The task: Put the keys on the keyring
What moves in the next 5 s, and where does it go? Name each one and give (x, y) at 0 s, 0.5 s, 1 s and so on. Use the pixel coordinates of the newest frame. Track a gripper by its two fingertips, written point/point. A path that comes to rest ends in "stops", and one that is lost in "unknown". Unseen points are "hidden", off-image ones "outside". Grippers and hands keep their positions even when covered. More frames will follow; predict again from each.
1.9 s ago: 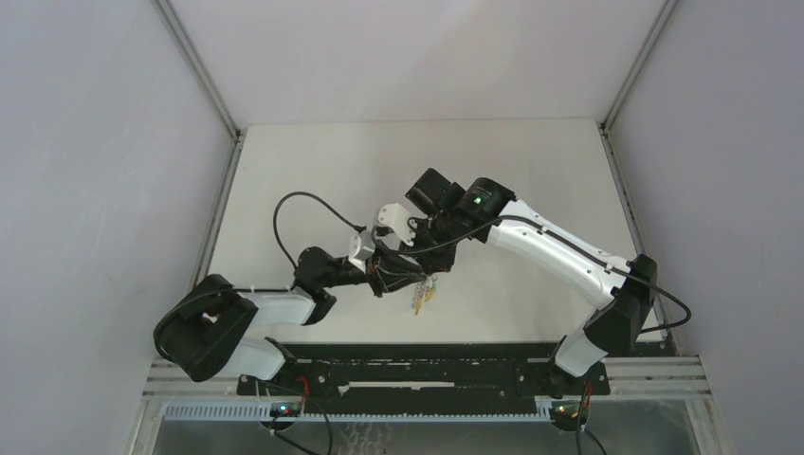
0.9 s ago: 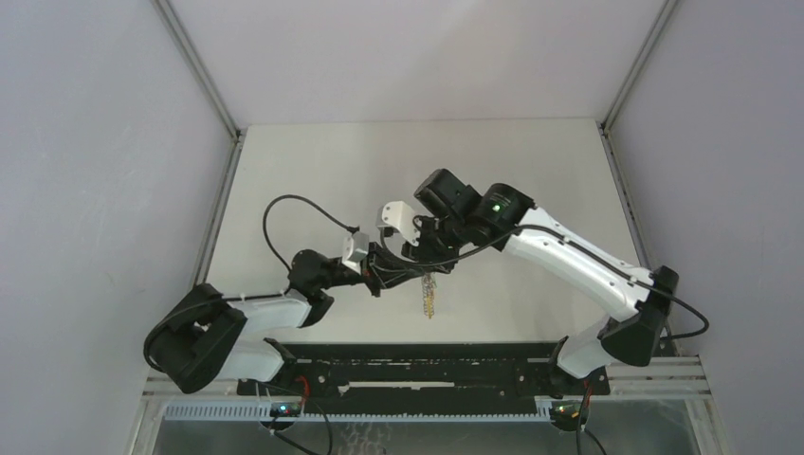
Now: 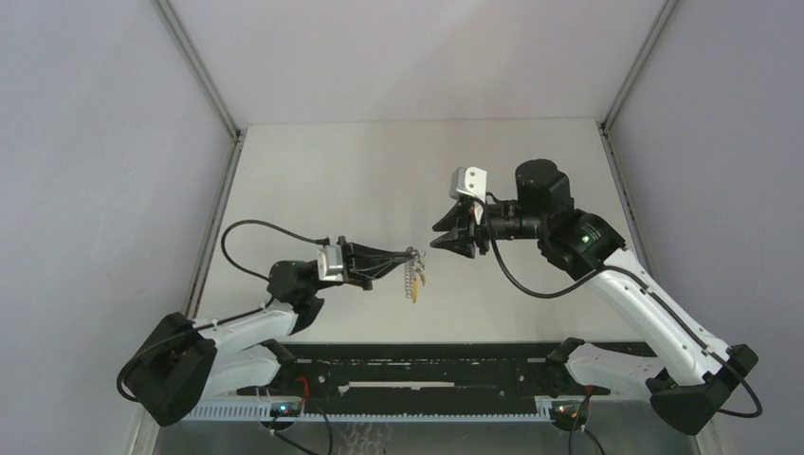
large metal keyring with yellow sleeve: (411, 275) (412, 276) (406, 278) (404, 279) (411, 278) (412, 278) (410, 279) (415, 274) (422, 265) (427, 260) (427, 255)
key with green tag: (421, 268) (420, 266) (417, 267) (416, 274) (417, 274) (418, 272) (419, 272) (424, 267) (429, 260) (432, 257) (432, 251)
key with yellow tag: (422, 275) (420, 276) (413, 279) (415, 281) (414, 282) (416, 280) (418, 280) (422, 274) (427, 266) (429, 264) (426, 260)
robot's left gripper: (412, 254)/(412, 254) (409, 252)/(409, 252) (407, 253)/(407, 253) (409, 257)/(409, 257) (408, 254)/(408, 254) (407, 254)/(407, 254) (408, 255)/(408, 255) (410, 254)/(411, 255) (400, 241)/(409, 259) (407, 244)/(419, 266) (404, 232)/(414, 245)
robot's right gripper: (430, 243)/(432, 229) (420, 251)/(420, 242) (417, 251)/(417, 250) (414, 260)/(414, 259) (419, 258)/(418, 251) (418, 264)/(417, 251) (413, 260)/(412, 253) (414, 257)/(414, 256) (439, 231)/(439, 231) stops

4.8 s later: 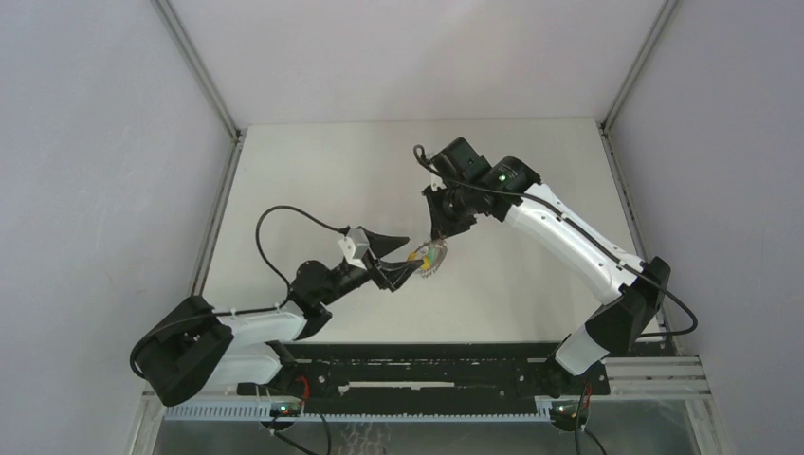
large metal keyring with yellow sleeve: (428, 258) (425, 253) (422, 248) (419, 253) (418, 252) (413, 248) (408, 248) (413, 262) (403, 280) stops
key with green tag: (433, 253) (430, 248) (427, 244) (424, 248) (423, 251) (420, 249) (418, 253) (412, 275) (403, 314) stops
key with yellow tag: (427, 263) (424, 256) (421, 249) (419, 254) (417, 255) (414, 249) (411, 248) (406, 272) (392, 314) stops
robot's left gripper: (410, 239)/(422, 258) (412, 245)/(418, 253) (421, 249)/(426, 252) (413, 243)/(420, 245) (415, 243)/(419, 244) (418, 242)/(418, 242) (409, 243)/(409, 243) (405, 245)/(405, 245) (402, 247)/(402, 247) (375, 266)/(389, 273) (362, 287)/(379, 290)
robot's right gripper: (434, 238)/(435, 238) (431, 230)/(432, 230) (426, 231)/(427, 231) (423, 236)/(424, 236) (421, 235)/(422, 235) (419, 237)/(420, 237) (418, 245)/(419, 245) (415, 256)/(415, 256) (422, 253)/(425, 252) (417, 279)/(428, 265) (407, 299)/(419, 287)

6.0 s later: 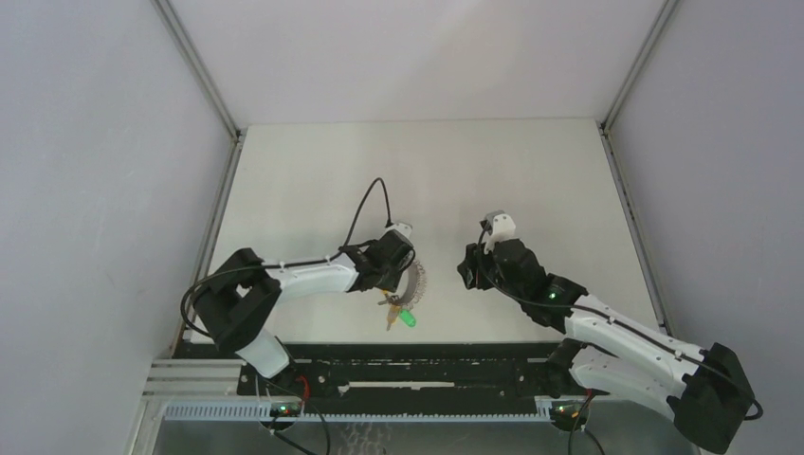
large metal keyring with yellow sleeve: (403, 280) (398, 277) (398, 269) (403, 265) (408, 263) (411, 262) (406, 259) (407, 258) (410, 259) (405, 265) (403, 283)
key with green tag: (403, 314) (399, 311) (402, 294) (412, 282) (425, 280) (433, 278) (434, 277) (434, 271) (433, 262) stops
key with yellow tag: (392, 314) (388, 311) (404, 295) (420, 282) (431, 276) (437, 271) (438, 271) (435, 269) (428, 269) (431, 269) (442, 277)
robot's left gripper: (378, 275)/(392, 281) (387, 278)/(387, 278) (387, 260)/(387, 260) (396, 250)/(396, 250) (402, 255)/(414, 260) (405, 261)/(413, 276) (414, 263)/(419, 276) (422, 271)/(422, 271) (423, 264)/(423, 264) (423, 259)/(423, 259) (420, 255)/(422, 260)
robot's right gripper: (459, 267)/(476, 261) (460, 271)/(476, 264) (440, 277)/(453, 268) (422, 270)/(437, 261) (440, 253)/(455, 247) (452, 259)/(467, 253) (458, 257)/(473, 251) (459, 256)/(473, 251) (454, 262)/(464, 258) (444, 254)/(452, 249) (440, 253)/(448, 247)

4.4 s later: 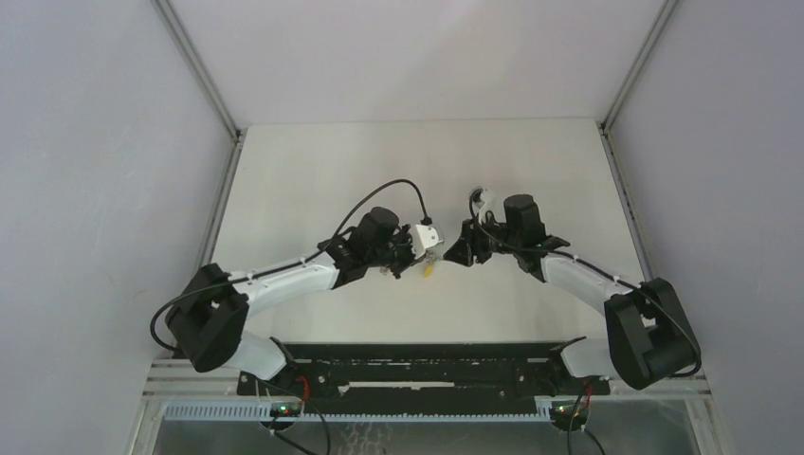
large metal keyring with yellow sleeve: (406, 261) (403, 283) (403, 284) (402, 282) (404, 281) (407, 280) (405, 273) (398, 250) (390, 242) stops
key with green tag: (431, 259) (431, 262) (431, 263) (431, 262) (431, 261) (435, 258) (433, 255) (425, 256) stops
key with yellow tag: (428, 268) (442, 277) (442, 279) (440, 278) (440, 278) (445, 278) (442, 275) (425, 255) (417, 252) stops
robot's left gripper: (423, 259)/(423, 259) (421, 256)/(422, 259) (414, 279)/(424, 295) (391, 253)/(407, 266) (384, 263)/(398, 271) (395, 264)/(402, 268) (398, 255)/(398, 255) (392, 231)/(392, 231) (382, 224)/(382, 224) stops
robot's right gripper: (445, 254)/(453, 249) (440, 254)/(447, 247) (457, 250)/(468, 244) (461, 256)/(472, 250) (460, 259)/(471, 253) (459, 259)/(470, 253) (456, 262)/(466, 255) (449, 256)/(457, 247) (440, 248)/(446, 234) (430, 250)/(434, 239) (422, 251)/(426, 240)

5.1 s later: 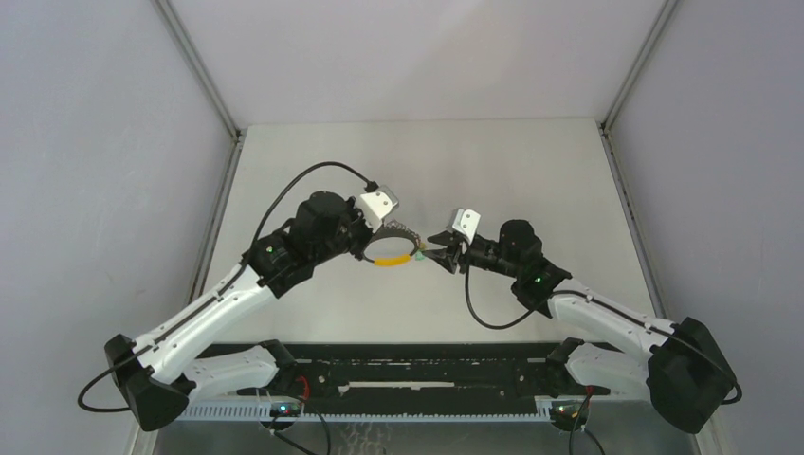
large metal keyring with yellow sleeve: (391, 244) (391, 245) (392, 247) (393, 250) (401, 261) (407, 275) (401, 284) stops
key with green tag: (420, 254) (421, 258) (424, 257) (426, 256) (433, 257) (435, 268) (430, 285) stops
key with yellow tag: (422, 248) (424, 251) (427, 251) (430, 253) (434, 258) (434, 275) (429, 293) (427, 286) (425, 289) stops
robot's left gripper: (381, 227)/(381, 227) (381, 228)/(381, 228) (382, 229)/(382, 229) (384, 232)/(384, 232) (393, 247)/(393, 247) (396, 258)/(396, 258) (392, 264)/(392, 264) stops
robot's right gripper: (421, 251)/(426, 240) (419, 252)/(423, 244) (421, 251)/(423, 246) (425, 252)/(427, 245) (431, 254)/(434, 247) (434, 259)/(437, 252) (433, 257)/(435, 251) (436, 278)/(438, 270) (431, 283)/(432, 276) stops

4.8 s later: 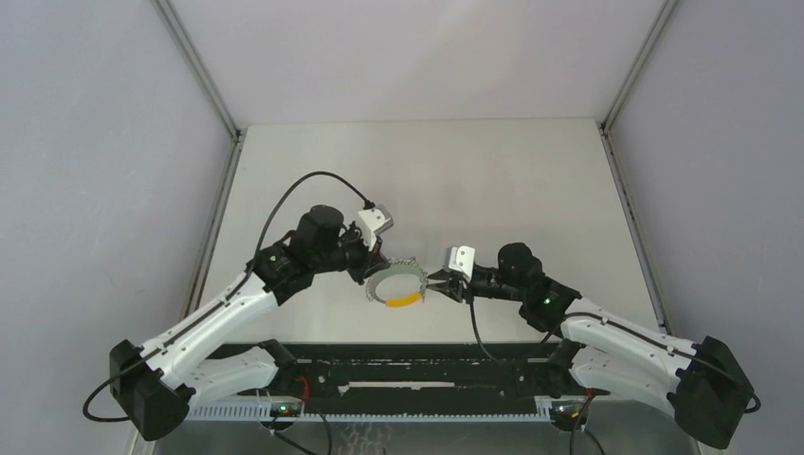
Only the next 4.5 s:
large metal keyring with yellow sleeve: (397, 283) (398, 283) (407, 286) (448, 296) (438, 295) (439, 298) (439, 296) (434, 291) (439, 299) (430, 297)
key with green tag: (423, 288) (426, 287) (433, 288) (446, 293) (446, 293) (441, 292) stops
key with yellow tag: (422, 293) (428, 289) (432, 294) (442, 297) (436, 299) stops
robot's left gripper: (389, 263)/(389, 263) (389, 263)/(389, 263) (391, 264)/(391, 264) (395, 244)/(406, 258) (404, 247)/(416, 266) (419, 246)/(429, 267) (415, 248)/(427, 266) (409, 247)/(418, 270) (422, 268)/(424, 283) (429, 267)/(430, 277)
robot's right gripper: (425, 285)/(427, 278) (426, 281)/(427, 274) (428, 277)/(428, 277) (431, 271)/(432, 270) (438, 276)/(438, 275) (432, 273)/(432, 272) stops

